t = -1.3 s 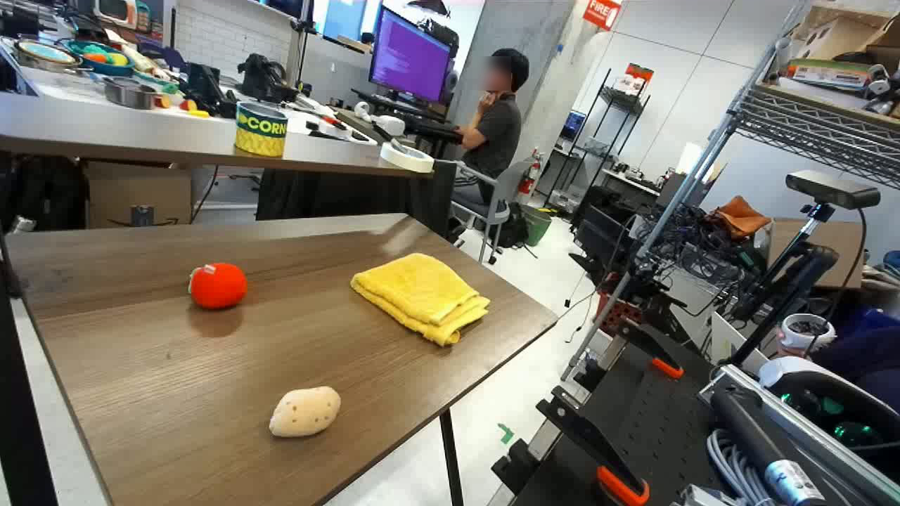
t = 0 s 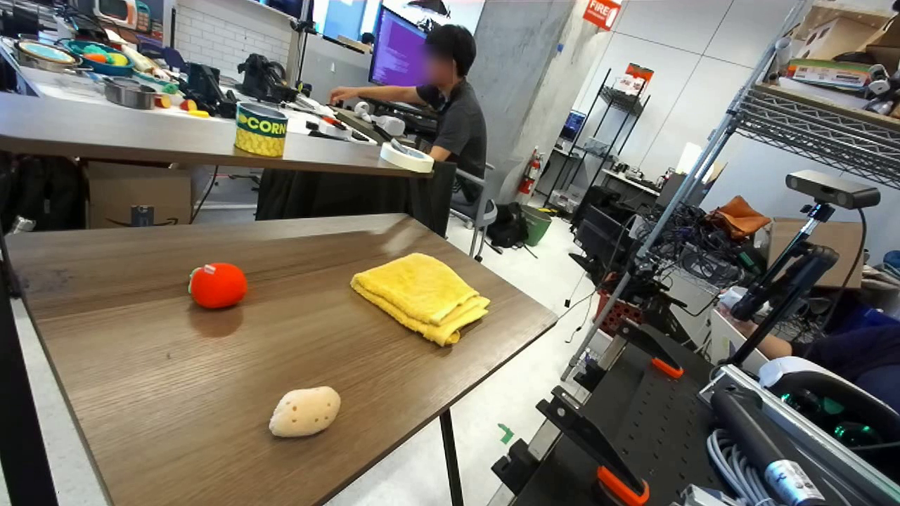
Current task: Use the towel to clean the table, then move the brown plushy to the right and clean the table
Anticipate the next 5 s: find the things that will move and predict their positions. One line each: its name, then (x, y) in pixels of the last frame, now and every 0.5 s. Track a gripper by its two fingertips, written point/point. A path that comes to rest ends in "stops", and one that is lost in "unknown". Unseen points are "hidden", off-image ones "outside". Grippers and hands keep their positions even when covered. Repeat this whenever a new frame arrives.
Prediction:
gripper: outside (725, 126)/(692, 100) (648, 181)/(598, 164) (640, 182)/(590, 164) (605, 216)/(556, 203) (584, 229)/(537, 219) (588, 230)/(551, 229) (586, 241)/(556, 245) (552, 239)/(518, 235) (462, 249)/(413, 242) (444, 291)/(394, 292)

